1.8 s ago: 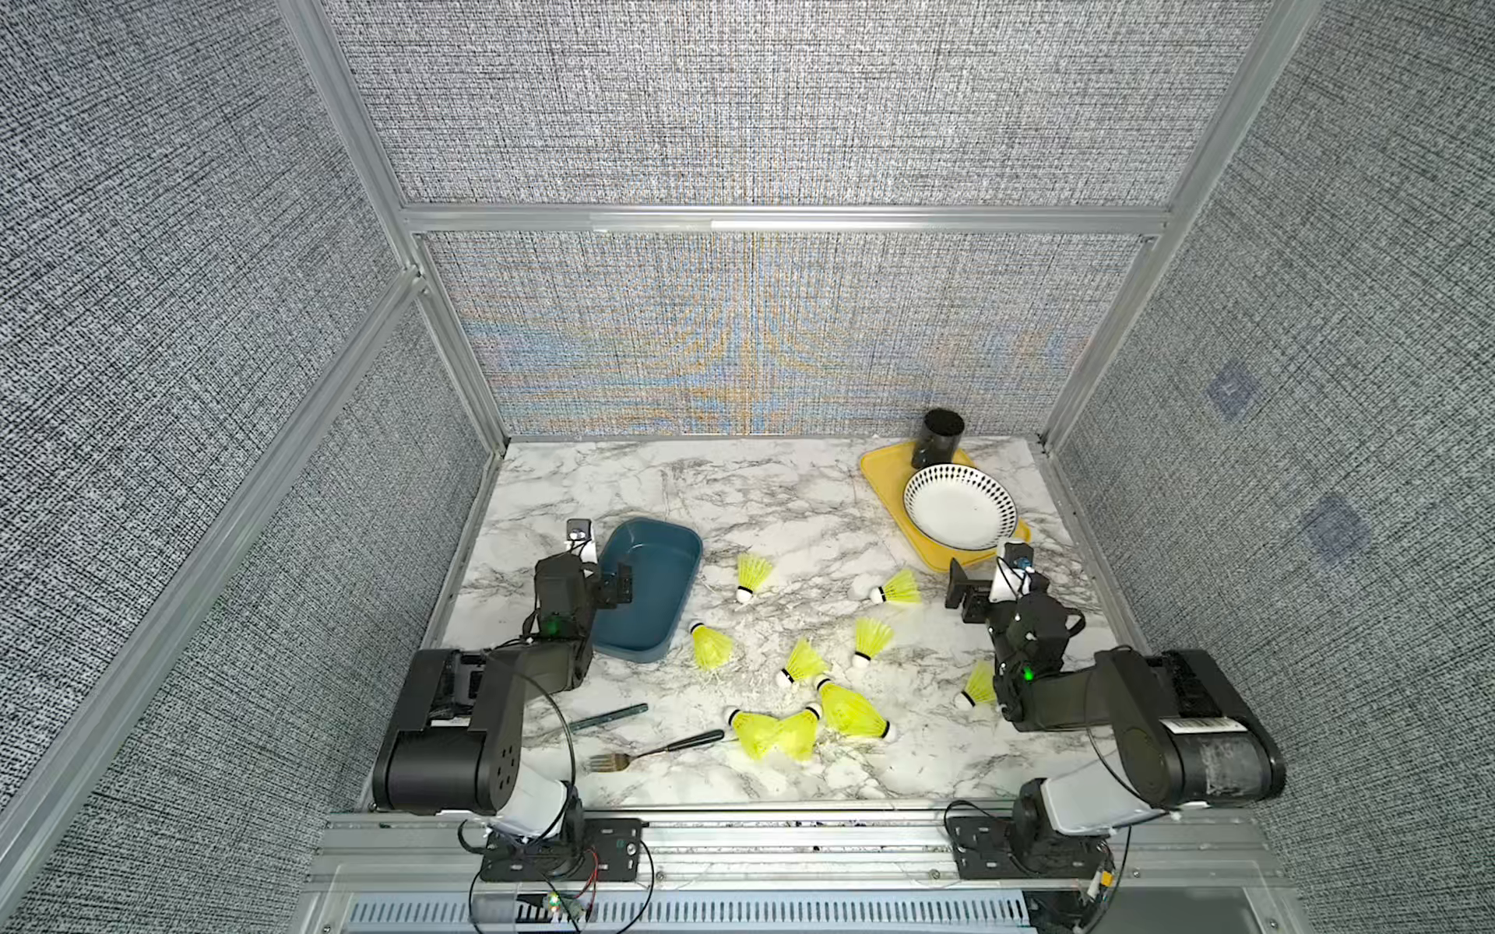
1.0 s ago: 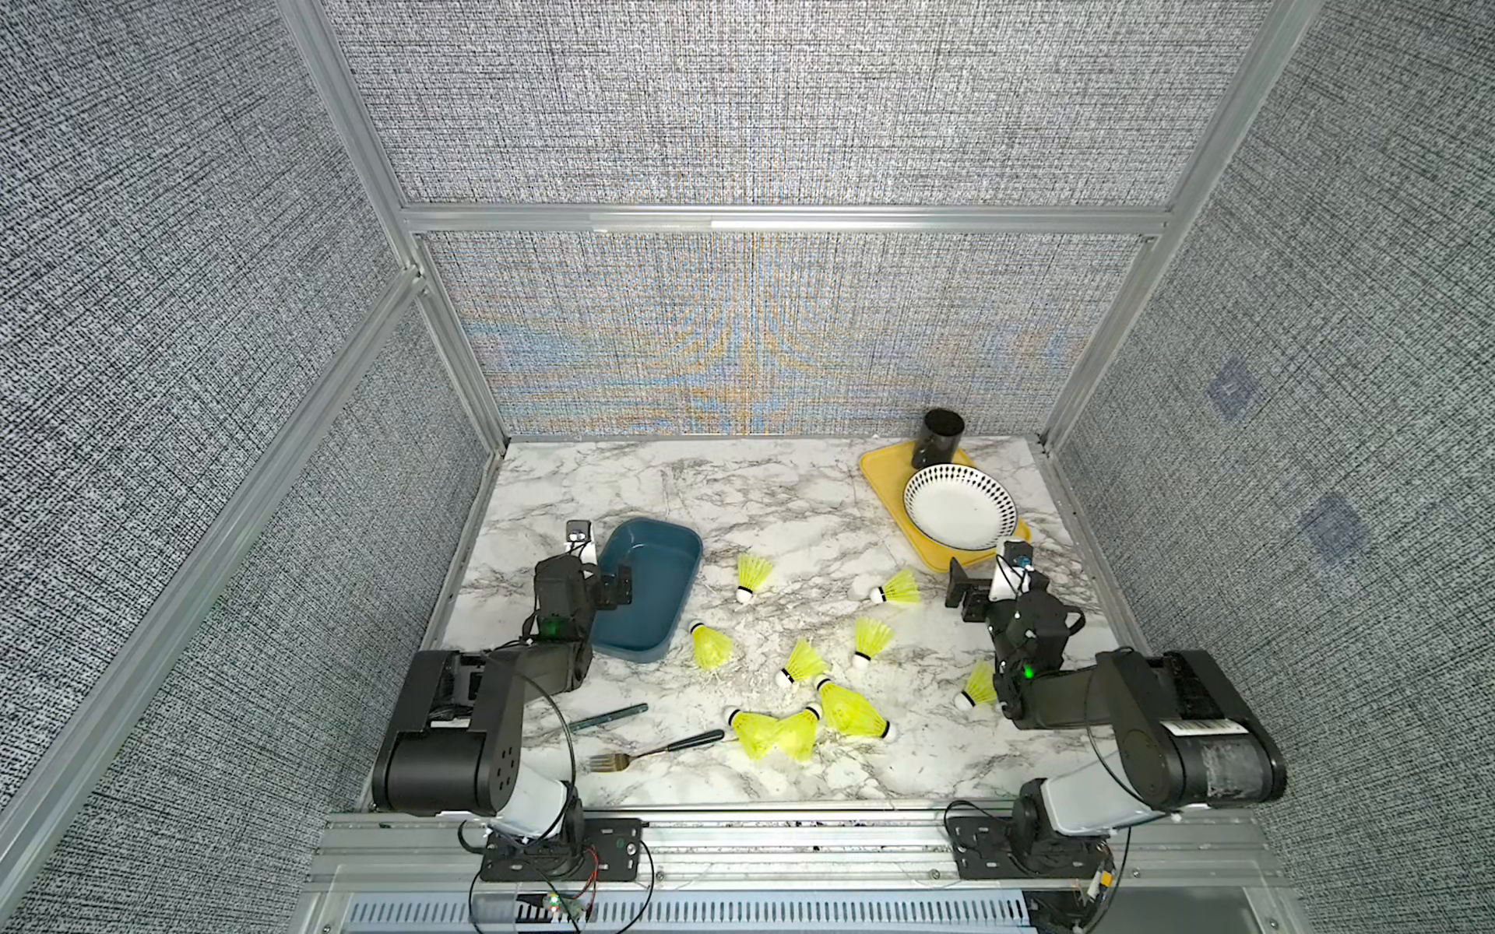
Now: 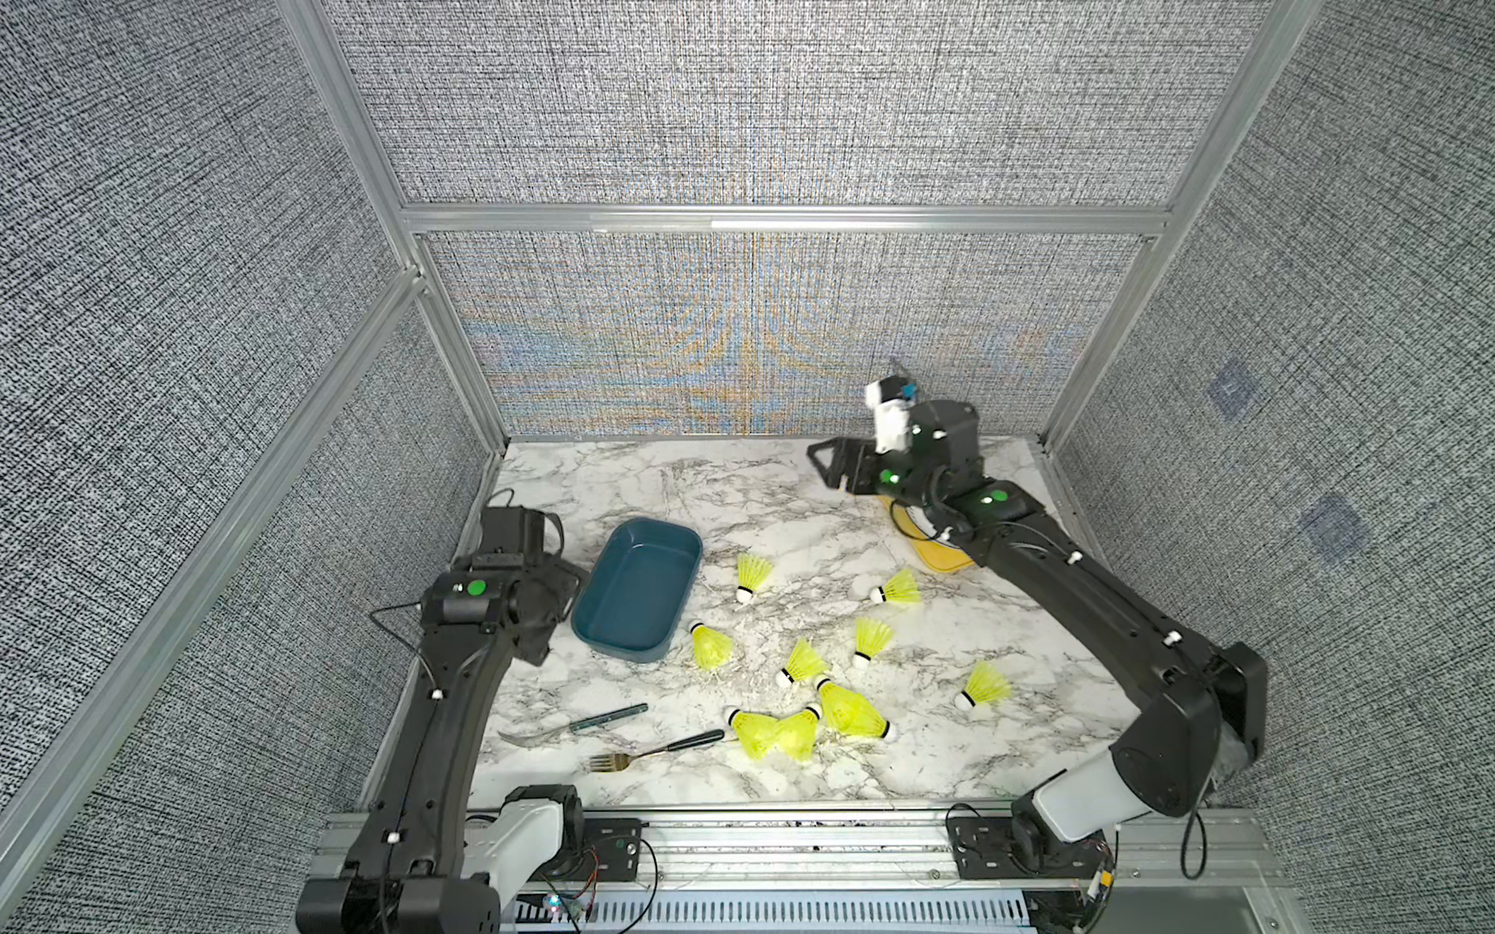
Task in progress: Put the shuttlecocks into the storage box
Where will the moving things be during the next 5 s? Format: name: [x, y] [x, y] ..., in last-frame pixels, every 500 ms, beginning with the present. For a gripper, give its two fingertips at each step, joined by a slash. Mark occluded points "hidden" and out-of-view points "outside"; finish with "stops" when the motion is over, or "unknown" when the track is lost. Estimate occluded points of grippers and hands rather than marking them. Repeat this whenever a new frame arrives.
teal storage box: [638, 586] [638, 586] [638, 586] [642, 585] [667, 542] [733, 496] [778, 517] [786, 534] [787, 549] stops
yellow shuttlecock: [752, 574] [752, 574] [752, 574] [752, 574] [752, 574] [752, 574] [750, 586] [749, 600] [747, 614] stops
robot's left gripper: [543, 637]/[571, 582] [600, 689]/[619, 645] [610, 676]/[625, 643] [617, 657]/[619, 653] [609, 583]/[612, 580] [670, 519]/[673, 517] [716, 530]/[719, 529] [721, 546]/[725, 545] [718, 558]/[722, 557] [702, 560]/[734, 554] [695, 534]/[750, 526]
robot's right gripper: [811, 449]/[851, 451] [722, 544]/[755, 536] [721, 549]/[754, 541] [722, 553]/[756, 545] [743, 538]/[777, 531] [824, 519]/[856, 528] [887, 506]/[917, 522] [886, 517]/[913, 531] [886, 526]/[911, 541] [909, 539]/[935, 554] [915, 546]/[942, 558]

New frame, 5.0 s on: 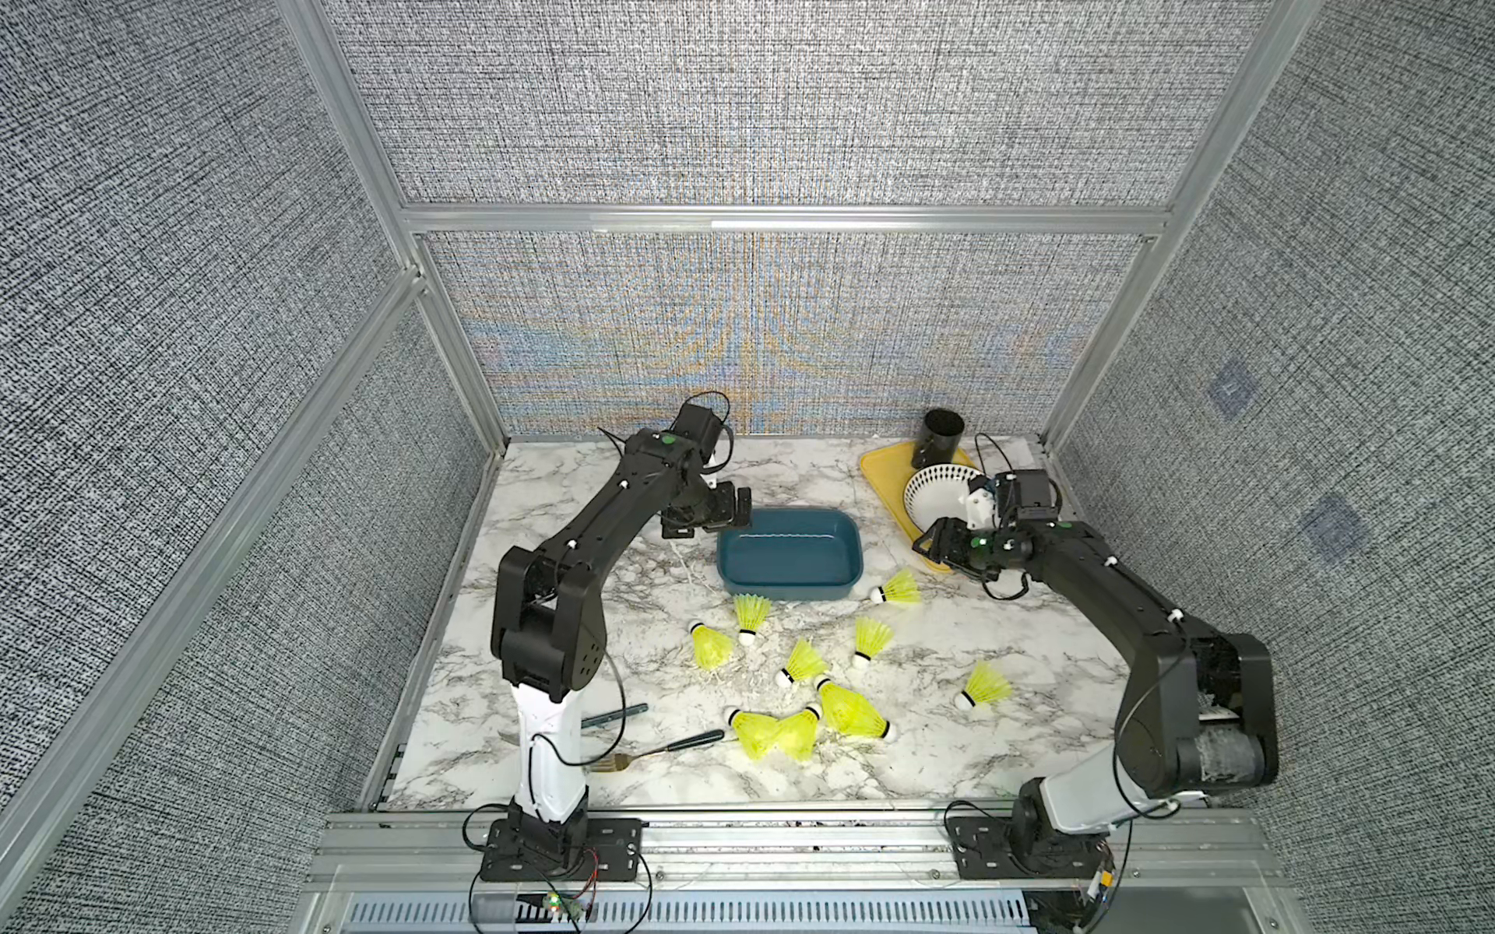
yellow shuttlecock: [897, 591] [897, 591] [897, 591] [891, 576] [884, 558] [815, 542] [783, 542] [756, 542] stops
robot's left gripper: [695, 534]/[750, 526] [729, 576]/[784, 566] [765, 618]/[810, 597] [774, 605]/[814, 582] [773, 589]/[815, 566] [724, 571]/[765, 542] [692, 582]/[734, 551] [689, 592]/[733, 562] [688, 599]/[732, 569] [687, 611]/[731, 580] [685, 618]/[728, 588]
robot's right gripper: [915, 546]/[942, 558] [900, 564]/[921, 572] [896, 575]/[913, 582] [901, 585]/[904, 587] [911, 556]/[911, 556] [813, 530]/[814, 530] [765, 534]/[765, 534] [754, 530]/[754, 530] [752, 532]/[752, 532] [747, 523]/[762, 529] [763, 516]/[780, 521]

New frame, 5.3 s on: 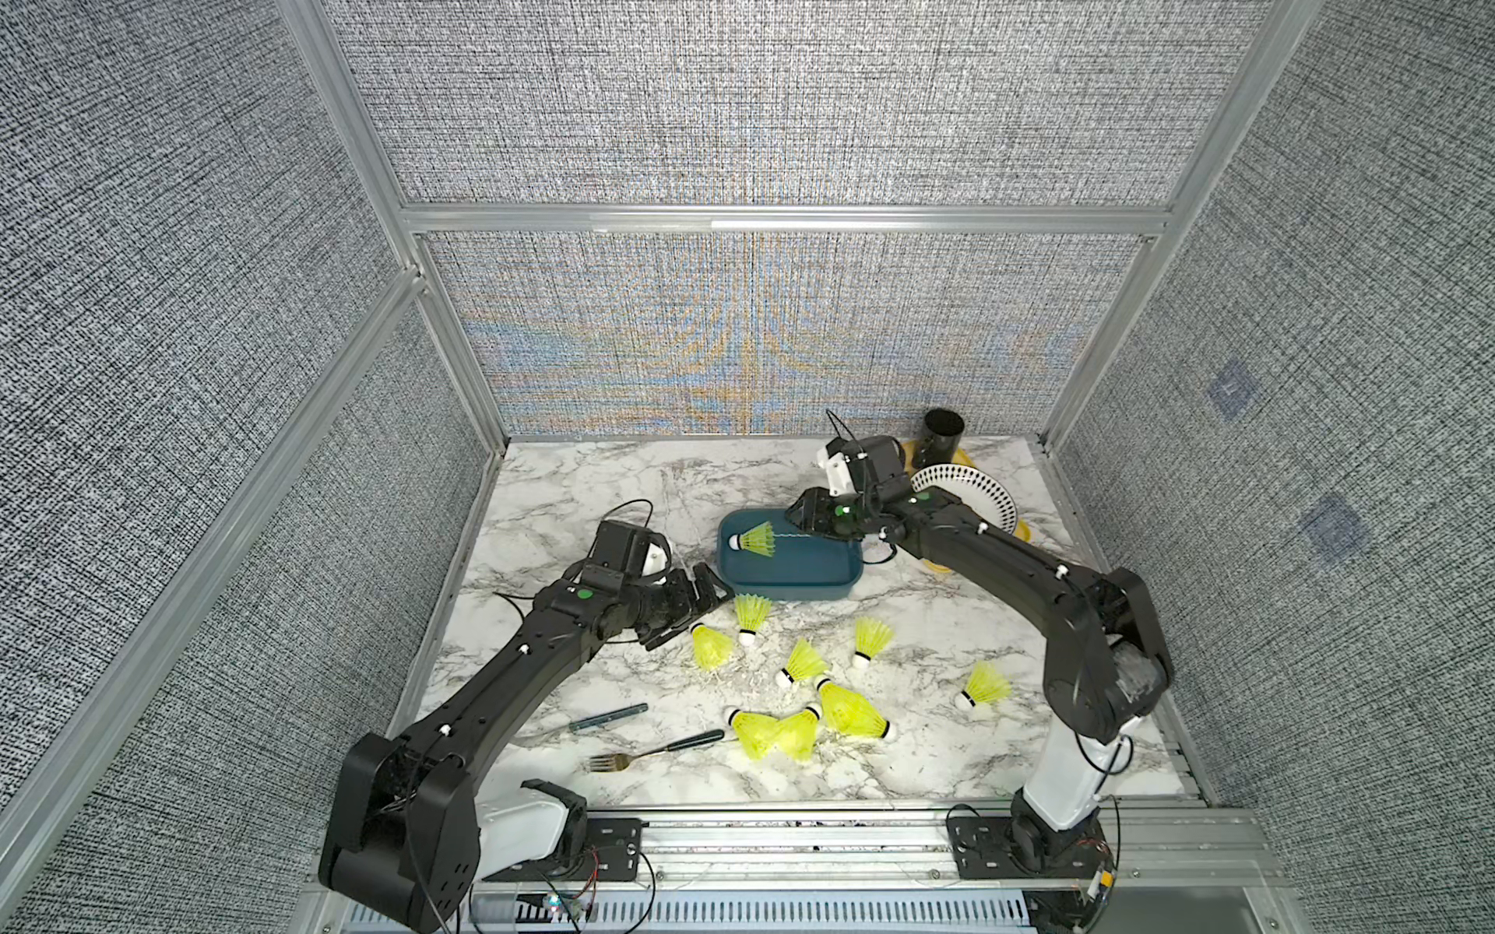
yellow shuttlecock: [869, 640] [869, 640] [870, 642] [872, 647] [874, 651] [874, 663] [888, 647] [855, 600] [778, 553] [753, 565] [750, 568]
robot's left gripper: [689, 624]/[733, 595] [720, 651]/[769, 632] [727, 669]/[778, 653] [740, 677]/[793, 665] [746, 671]/[799, 659] [750, 672]/[802, 660] [753, 669]/[805, 654] [742, 628]/[788, 602] [701, 598]/[743, 565] [680, 596]/[720, 560] [684, 593]/[723, 558]
robot's right gripper: [785, 516]/[803, 520] [830, 574]/[849, 576] [871, 603]/[891, 607] [857, 609]/[875, 610] [868, 637]/[884, 637] [878, 651]/[882, 652] [885, 636]/[886, 636] [857, 590]/[858, 590] [779, 542]/[779, 542] [756, 555]/[756, 555] [752, 560]/[752, 560]

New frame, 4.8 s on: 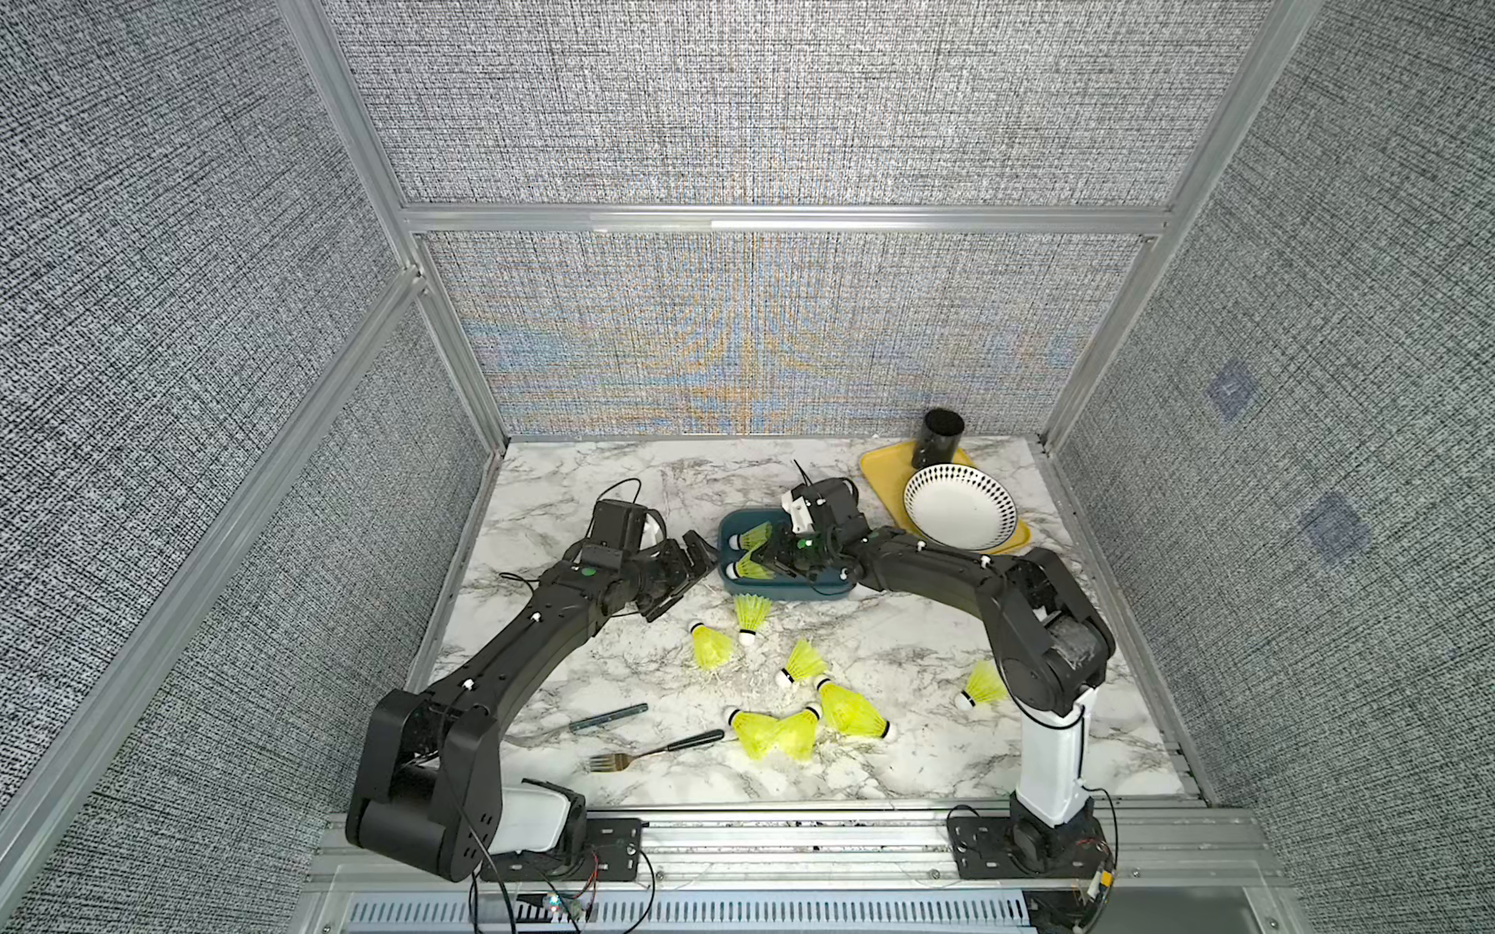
yellow shuttlecock: [801, 665] [801, 665] [801, 665] [801, 665] [801, 665] [801, 665] [801, 665] [801, 664] [808, 655] [807, 635] [807, 607]
robot's left gripper: [682, 593]/[722, 558] [685, 595]/[724, 561] [685, 598]/[725, 564] [693, 603]/[733, 570] [722, 627]/[768, 603] [722, 665]/[769, 643] [719, 687]/[766, 666] [719, 689]/[767, 667] [719, 683]/[767, 660] [724, 673]/[770, 647] [739, 632]/[782, 603]
robot's right gripper: [752, 556]/[752, 556] [750, 562]/[751, 562] [746, 552]/[761, 560] [758, 548]/[774, 556] [785, 558]/[803, 561] [803, 634]/[819, 633] [805, 656]/[814, 654] [803, 660]/[803, 660] [803, 653]/[803, 653] [804, 648]/[804, 648] [808, 590]/[808, 590]

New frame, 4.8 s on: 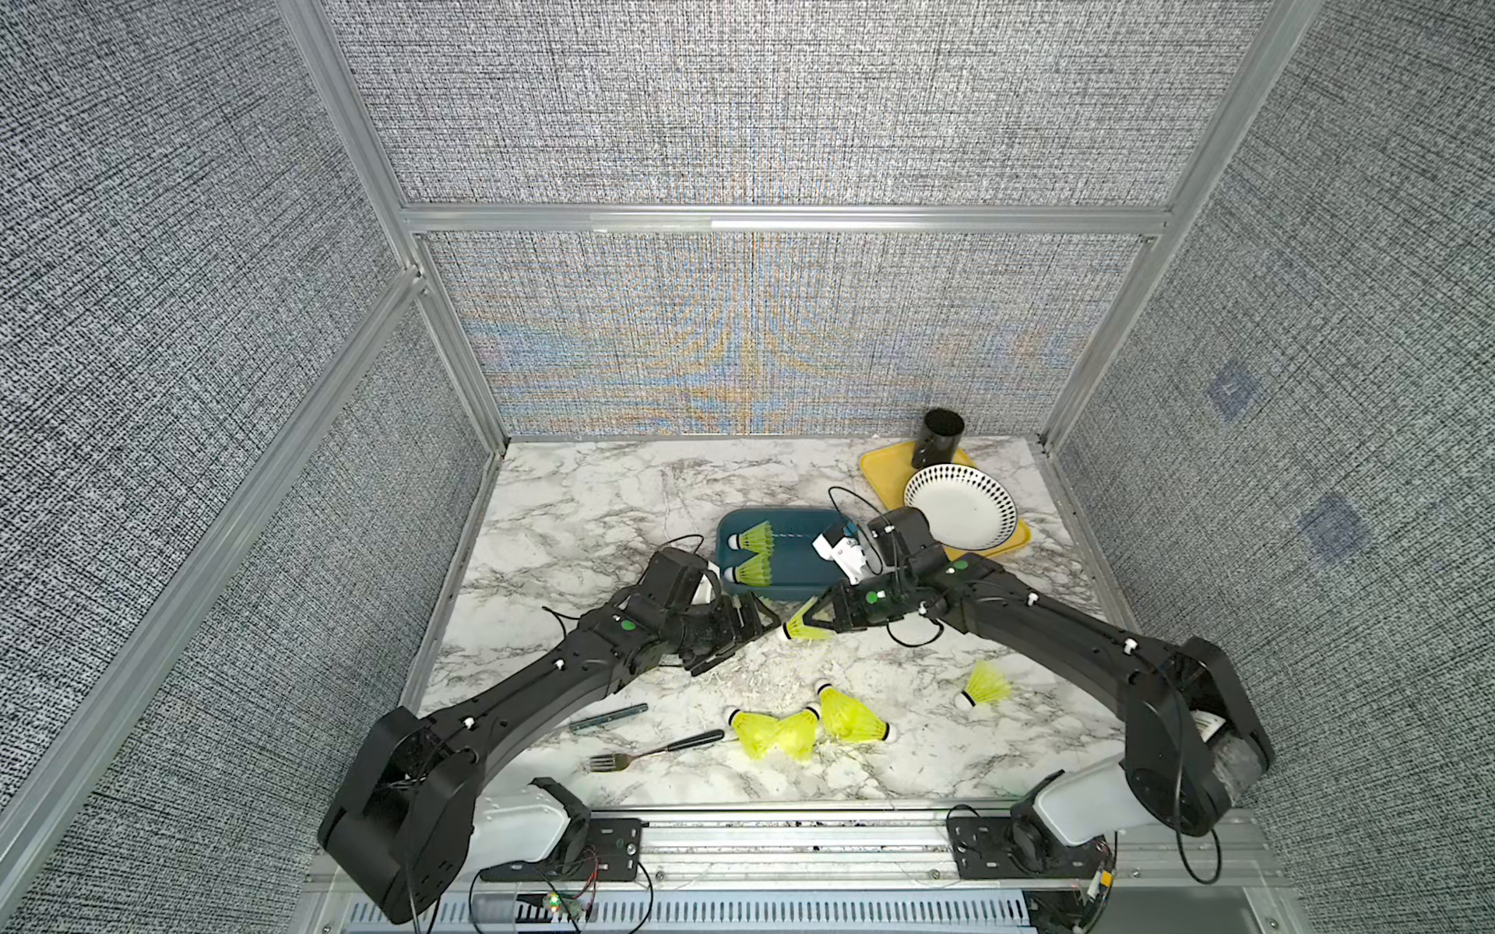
yellow shuttlecock: [806, 623] [808, 583] [810, 543] [794, 536] [779, 538] [769, 539] stops
robot's left gripper: [735, 650]/[779, 622] [734, 599]/[774, 568] [729, 565]/[766, 530] [726, 555]/[762, 520] [722, 562]/[761, 528] [720, 565]/[759, 531] [719, 569]/[758, 535] [718, 571]/[757, 537] [716, 576]/[755, 543] [715, 580]/[755, 547] [720, 586]/[760, 554]
robot's right gripper: [804, 620]/[804, 620] [816, 556]/[816, 556] [814, 528]/[814, 528] [798, 523]/[798, 523] [781, 529]/[781, 529] [770, 527]/[770, 527] [766, 531]/[766, 531] [765, 533]/[765, 533] [764, 524]/[772, 531] [774, 519]/[787, 527] [792, 515]/[807, 522]

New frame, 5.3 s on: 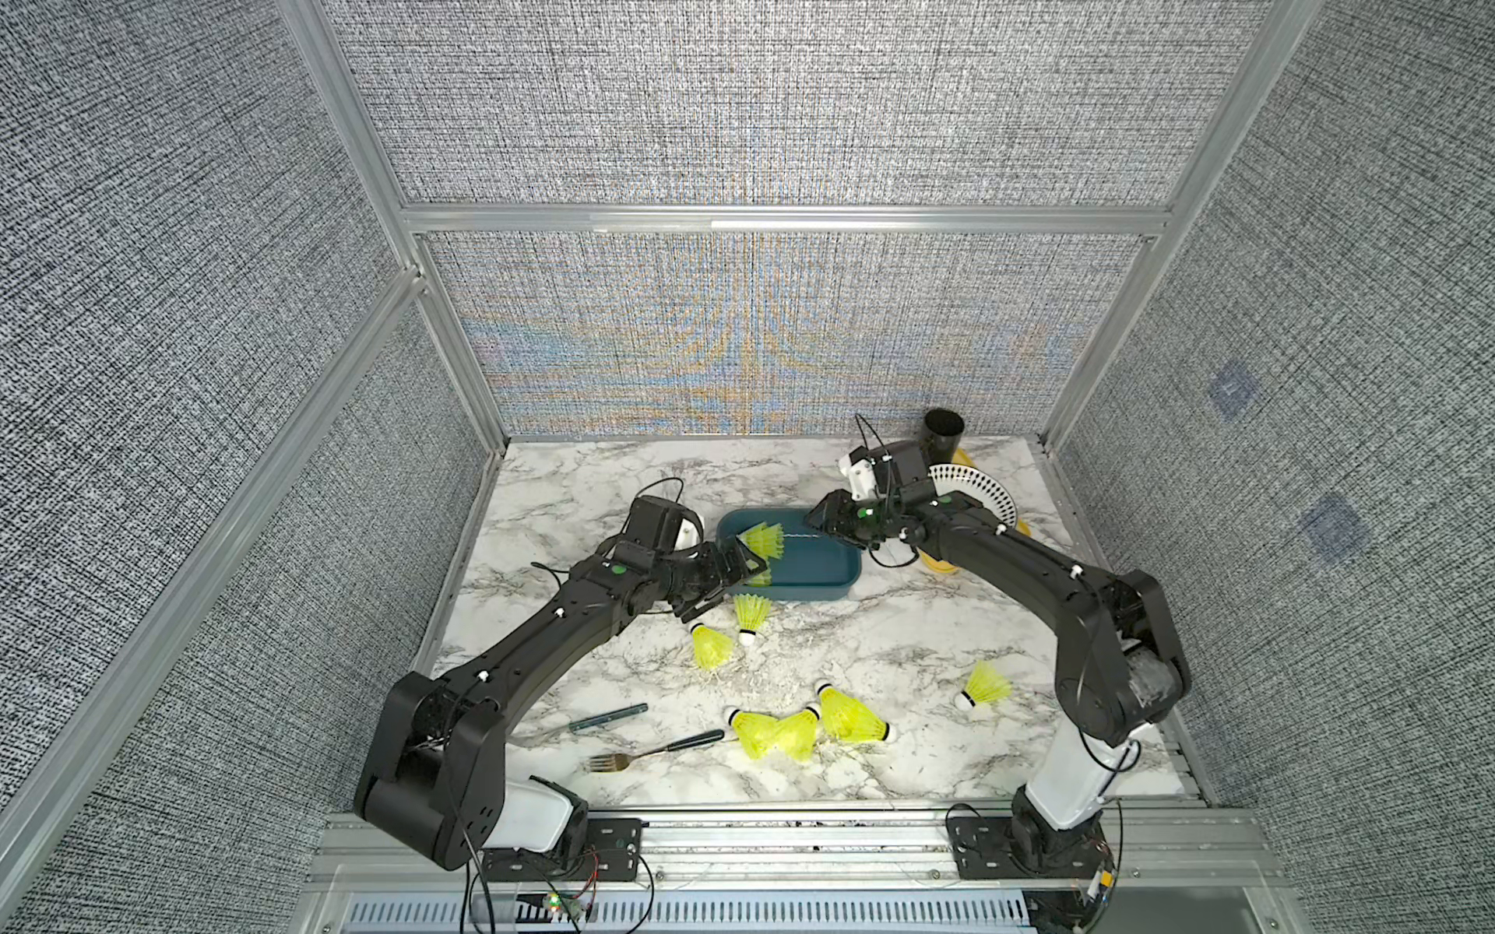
yellow shuttlecock: [839, 708] [839, 708] [839, 708] [839, 708] [838, 708] [834, 694] [824, 664] [821, 617] [834, 561] [815, 554] [801, 556]
robot's left gripper: [724, 596]/[765, 566] [734, 629]/[779, 603] [733, 656]/[779, 634] [726, 683]/[774, 666] [719, 695]/[767, 679] [721, 692]/[769, 676] [722, 687]/[771, 671] [731, 659]/[780, 643] [732, 614]/[779, 590] [723, 595]/[769, 564] [721, 593]/[767, 562]
robot's right gripper: [802, 521]/[818, 528] [814, 580]/[832, 583] [827, 667]/[845, 670] [829, 718]/[847, 728] [826, 704]/[838, 715] [831, 695]/[831, 695] [814, 664]/[814, 664] [810, 626]/[810, 626] [835, 566]/[835, 566] [817, 556]/[817, 556] [802, 563]/[802, 563]

